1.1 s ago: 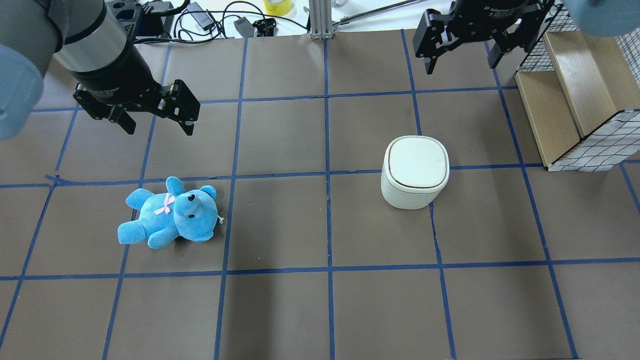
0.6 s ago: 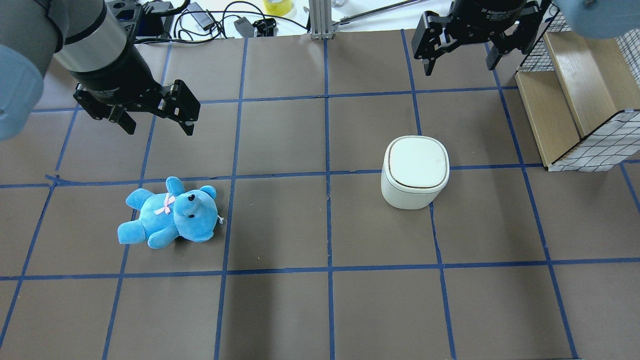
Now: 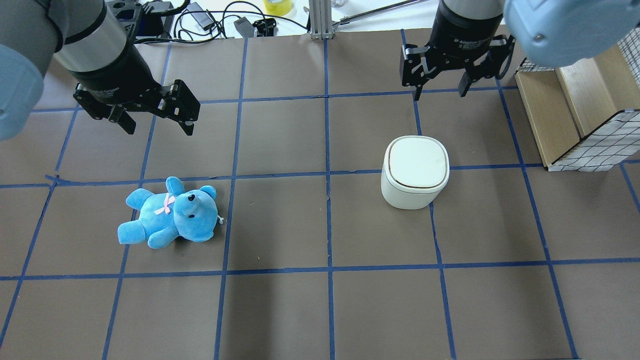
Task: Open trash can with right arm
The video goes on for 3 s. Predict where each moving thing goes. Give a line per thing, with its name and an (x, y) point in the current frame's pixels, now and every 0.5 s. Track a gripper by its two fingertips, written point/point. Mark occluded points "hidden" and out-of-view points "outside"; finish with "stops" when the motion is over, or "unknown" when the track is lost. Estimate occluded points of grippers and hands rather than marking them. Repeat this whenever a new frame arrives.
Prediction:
robot's right gripper: (416, 97)/(462, 93) (417, 135)/(420, 135) (419, 162)/(419, 162) (419, 168)/(419, 168) (414, 124)/(444, 121) (418, 82)/(476, 78) (418, 79)/(477, 74)

